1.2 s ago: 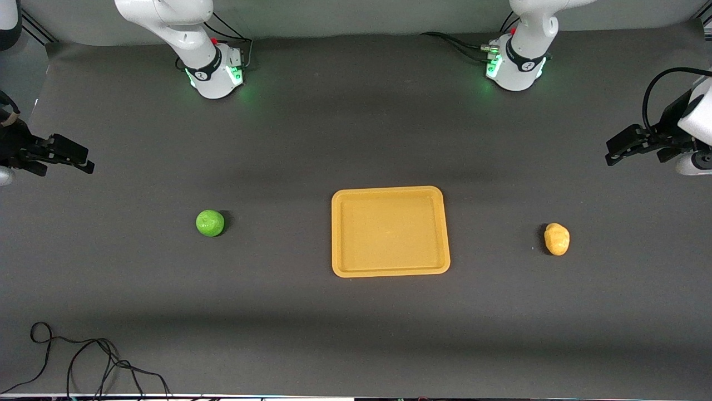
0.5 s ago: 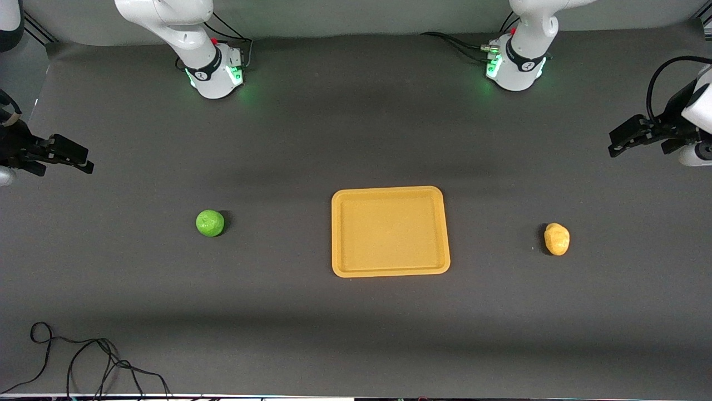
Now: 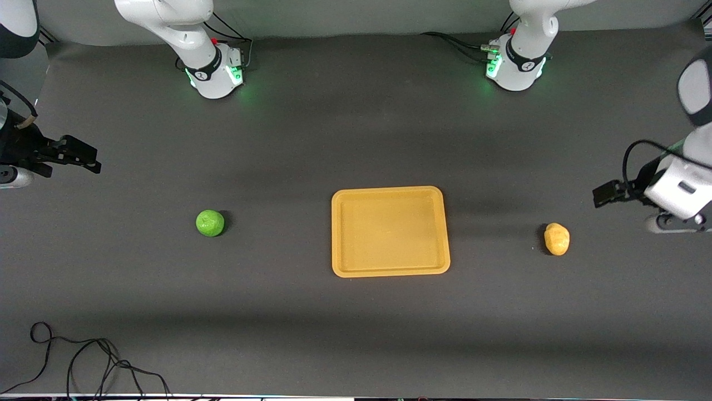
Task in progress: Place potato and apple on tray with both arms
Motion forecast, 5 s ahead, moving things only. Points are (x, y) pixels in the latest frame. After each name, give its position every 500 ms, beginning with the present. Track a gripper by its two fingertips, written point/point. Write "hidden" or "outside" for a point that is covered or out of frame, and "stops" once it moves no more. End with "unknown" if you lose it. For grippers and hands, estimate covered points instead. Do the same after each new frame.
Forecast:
green apple: (210, 223) (210, 223) (210, 223) (210, 223) (210, 223) (210, 223) (208, 224) (215, 224) (224, 225) (232, 225) (230, 224)
yellow potato: (556, 238) (556, 238) (556, 238) (556, 238) (557, 240) (562, 235) (569, 218) (534, 212) (489, 208) (447, 204) hidden
robot's left gripper: (598, 203)/(642, 200) (578, 233)/(616, 231) (560, 240)/(592, 238) (543, 239)/(573, 236) (546, 238)/(566, 237) (558, 239)/(579, 239) (557, 213)/(582, 214) (541, 192)/(566, 192) (464, 179)/(489, 178) (438, 201)/(459, 199) (416, 209)/(435, 208)
robot's right gripper: (53, 173)/(98, 170) (68, 181)/(111, 178) (104, 200)/(141, 197) (158, 209)/(192, 205) (183, 218)/(212, 216) (190, 222)/(218, 220) (196, 224)/(222, 224) (188, 226)/(211, 225) (199, 225)/(225, 223) (221, 226)/(248, 225) (220, 227)/(246, 226)

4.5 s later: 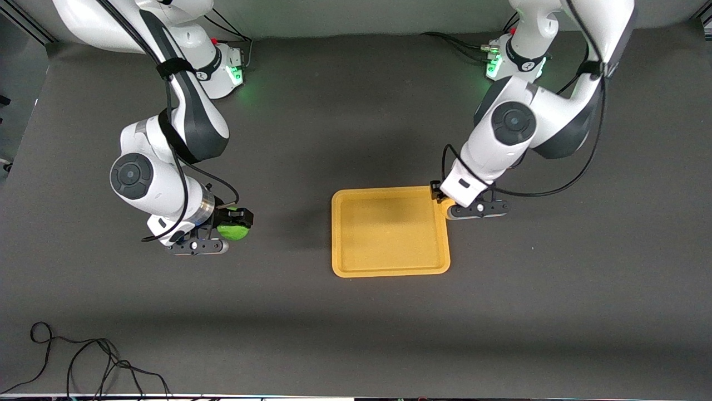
green apple: (233, 225) (230, 224) (237, 224) (268, 225) (330, 224) (372, 224) (380, 225) stops
yellow potato: (447, 204) hidden hidden hidden hidden (428, 217) stops
robot's left gripper: (439, 200)/(460, 198) (417, 209)/(437, 207) (420, 216)/(438, 214) (413, 216)/(442, 213) (428, 224)/(461, 220) (512, 222)/(549, 219) (585, 184)/(630, 181) (596, 141)/(642, 138) stops
robot's right gripper: (222, 226)/(248, 225) (220, 227)/(247, 226) (218, 225)/(245, 224) (253, 225)/(280, 226) (323, 223)/(349, 225) (367, 219)/(391, 222) (370, 222)/(393, 224) (368, 226)/(390, 228) (364, 227)/(393, 230) (325, 231)/(358, 237) (215, 222)/(252, 225)

